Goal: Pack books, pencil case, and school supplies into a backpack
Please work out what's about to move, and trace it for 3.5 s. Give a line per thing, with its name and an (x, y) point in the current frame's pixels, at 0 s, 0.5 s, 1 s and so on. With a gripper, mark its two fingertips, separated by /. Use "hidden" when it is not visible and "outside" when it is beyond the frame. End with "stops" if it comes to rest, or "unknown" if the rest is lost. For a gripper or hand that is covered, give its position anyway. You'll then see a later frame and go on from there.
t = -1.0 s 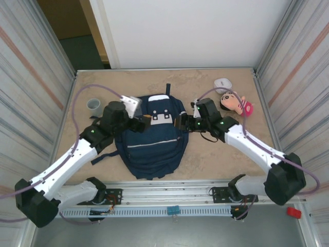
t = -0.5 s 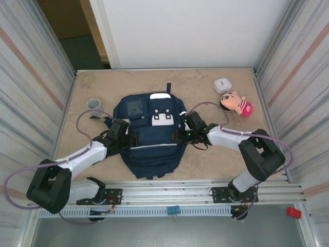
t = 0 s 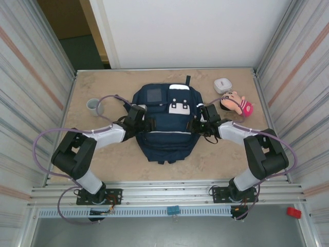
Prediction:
navy blue backpack: (168, 121) (176, 123) (176, 127) stops
robot's left gripper: (143, 123)/(152, 123) (150, 125)/(160, 125) (130, 119)/(148, 120) (96, 129)/(117, 129) (93, 132)/(113, 132) (100, 122)/(118, 124) (96, 115)/(113, 114) (96, 116)/(114, 115)
robot's right gripper: (190, 126)/(198, 128) (198, 131)/(206, 134) (204, 117)/(220, 122) (225, 113)/(243, 118) (226, 125)/(243, 129) (220, 115)/(236, 117) stops

